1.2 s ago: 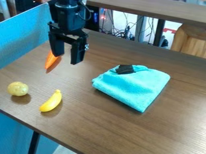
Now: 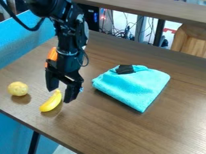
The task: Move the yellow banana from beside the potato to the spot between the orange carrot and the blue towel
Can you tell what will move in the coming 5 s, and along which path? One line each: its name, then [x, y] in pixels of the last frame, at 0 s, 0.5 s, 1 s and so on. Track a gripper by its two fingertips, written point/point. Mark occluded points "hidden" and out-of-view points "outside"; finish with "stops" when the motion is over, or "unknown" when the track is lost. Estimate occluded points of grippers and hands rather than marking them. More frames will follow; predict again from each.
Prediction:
yellow banana: [52, 102] [52, 102] [52, 102] [52, 100] [58, 85] [63, 70] [69, 63] [74, 68] [75, 69] stops
black robot gripper: [52, 90]/[68, 102] [39, 92]/[56, 103] [40, 94]/[57, 104] [43, 96]/[60, 105] [51, 83]/[65, 90] [58, 69]/[70, 74] [65, 63]/[76, 67] [71, 68]/[80, 71] [69, 71]/[82, 75] [55, 59]/[74, 64] [19, 53]/[40, 61]

